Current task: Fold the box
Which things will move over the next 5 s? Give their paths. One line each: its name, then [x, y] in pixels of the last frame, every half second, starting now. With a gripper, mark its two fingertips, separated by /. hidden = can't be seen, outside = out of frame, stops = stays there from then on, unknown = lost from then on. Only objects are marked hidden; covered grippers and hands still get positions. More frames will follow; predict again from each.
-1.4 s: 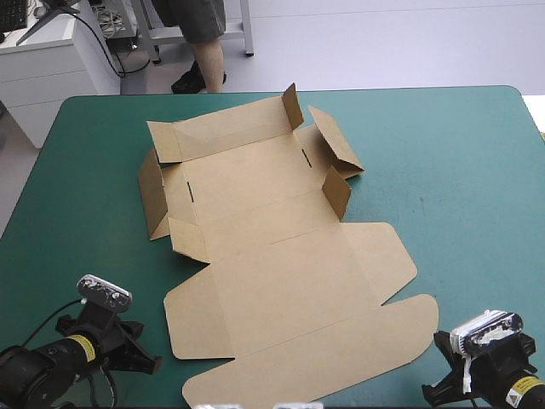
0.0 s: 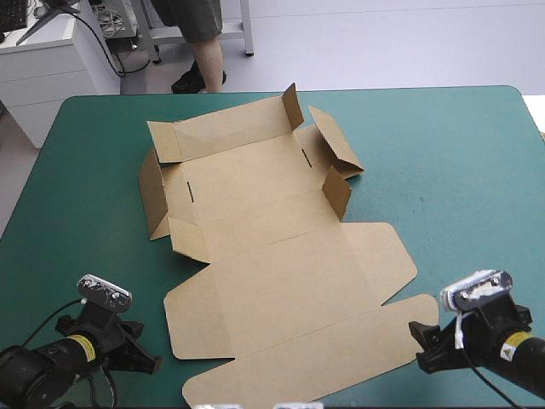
brown cardboard box: [281, 247] [281, 247] [281, 247] [281, 247] [281, 247] [281, 247] [285, 236] [284, 254] [278, 265] [280, 263] [283, 272]
left gripper: [141, 326]/[154, 359] [141, 326]/[154, 359] [141, 326]/[154, 359] [141, 326]/[154, 359] [141, 326]/[154, 359] [141, 326]/[154, 359] [141, 326]/[153, 358] [137, 294]/[148, 334] [130, 292]/[143, 333] stops
right gripper: [410, 324]/[419, 358] [385, 263]/[393, 291] [360, 201]/[367, 225] [338, 172]/[343, 192] [329, 175]/[333, 194] [333, 187]/[335, 193] [334, 171]/[336, 175] [315, 178]/[318, 182] [286, 181]/[289, 185] [280, 180]/[283, 183] [278, 177]/[281, 190]

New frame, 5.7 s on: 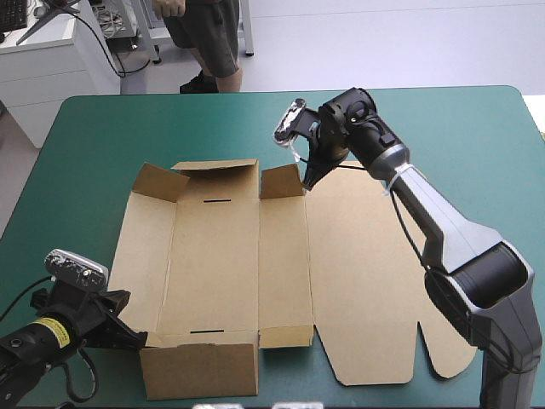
left gripper: [129, 294]/[142, 335] [129, 294]/[142, 335] [129, 294]/[142, 335] [131, 294]/[144, 334] [143, 279]/[157, 313] [157, 235]/[170, 261] [140, 205]/[149, 226] [102, 204]/[97, 219] [78, 209]/[58, 221] [103, 232]/[67, 253] [134, 260]/[105, 285]
right gripper: [312, 148]/[310, 181] [363, 172]/[355, 199] [414, 195]/[400, 218] [453, 241]/[434, 265] [464, 306]/[445, 340] [465, 326]/[446, 364] stops

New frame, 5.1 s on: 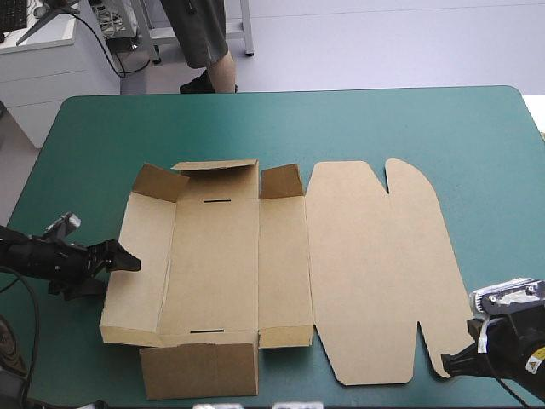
brown cardboard box: [284, 273] [284, 273] [285, 273] [285, 273] [277, 265] [281, 250] [291, 260] [309, 268] [307, 265] [303, 273] [301, 281]
left gripper: [141, 266]/[113, 291] [146, 275]/[128, 290] [151, 284]/[142, 290] [153, 287]/[148, 290] [143, 260]/[139, 262] [158, 209]/[154, 209] [188, 183]/[185, 181] [230, 168]/[228, 165] [244, 165]/[243, 162] [251, 184]/[250, 180] [255, 202]/[255, 197]
right gripper: [468, 324]/[449, 364] [468, 324]/[449, 364] [468, 324]/[449, 364] [468, 324]/[449, 364] [468, 321]/[448, 362] [471, 314]/[451, 356] [477, 307]/[455, 351] [479, 305]/[456, 349] [479, 305]/[456, 349] [481, 304]/[458, 347] [481, 301]/[459, 343]

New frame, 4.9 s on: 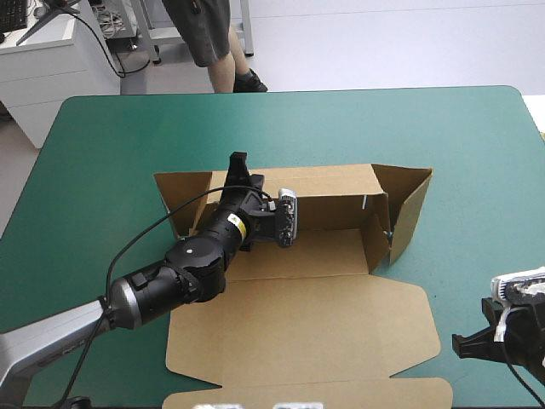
right gripper: [483, 302]/[459, 345] [475, 295]/[460, 336] [468, 288]/[461, 326] [453, 235]/[454, 269] [431, 157]/[433, 188] [408, 135]/[409, 163] [385, 130]/[383, 155] [390, 170]/[392, 192] [396, 208]/[401, 233] [384, 236]/[396, 256] [359, 238]/[376, 254]

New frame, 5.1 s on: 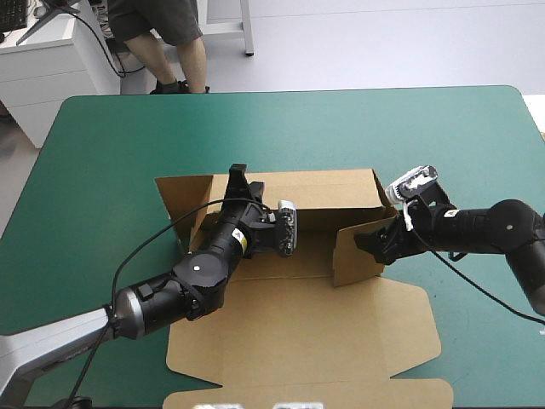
brown cardboard box: [295, 285] [295, 285] [294, 284] [308, 283] [330, 280] [339, 274] [340, 273] [340, 274] [340, 273] [339, 270] [334, 265]
left gripper: [256, 209]/[256, 204] [258, 207]/[258, 202] [257, 207]/[257, 202] [268, 202]/[267, 196] [285, 210]/[286, 193] [289, 240]/[296, 201] [283, 253]/[281, 205] [217, 203]/[209, 160] [154, 201]/[147, 163] [142, 222]/[132, 187] [138, 218]/[127, 183]
right gripper: [354, 238]/[372, 253] [347, 236]/[366, 250] [359, 225]/[372, 238] [371, 215]/[379, 223] [384, 206]/[390, 211] [392, 202]/[399, 205] [393, 201]/[400, 205] [393, 202]/[400, 205] [395, 200]/[402, 204] [392, 190]/[399, 193] [382, 173]/[389, 174]

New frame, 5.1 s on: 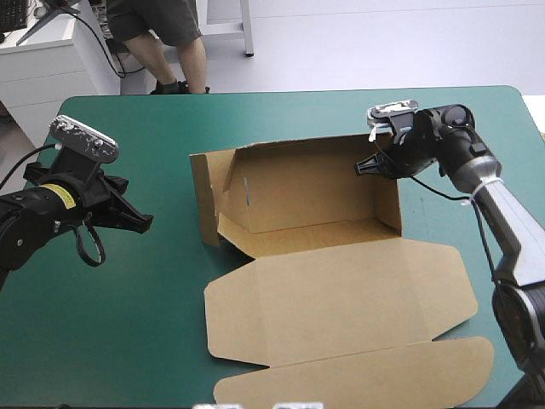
brown cardboard box: [334, 265] [329, 252] [329, 253] [329, 253] [329, 253] [327, 254] [330, 253] [352, 206] [373, 200] [382, 203] [379, 204]
left gripper: [138, 218]/[127, 182] [138, 218]/[127, 182] [138, 218]/[127, 182] [138, 219]/[126, 183] [137, 219]/[125, 183] [137, 219]/[125, 183] [137, 219]/[125, 183] [136, 218]/[124, 183] [125, 210]/[112, 185] [119, 209]/[108, 194] [122, 216]/[115, 204]
right gripper: [381, 171]/[387, 172] [358, 165]/[374, 161] [366, 146]/[377, 139] [365, 145]/[377, 137] [358, 167]/[379, 160] [368, 171]/[378, 168] [371, 166]/[379, 164] [407, 121]/[415, 119] [448, 118]/[457, 116] [470, 121]/[479, 118] [466, 119]/[475, 117]

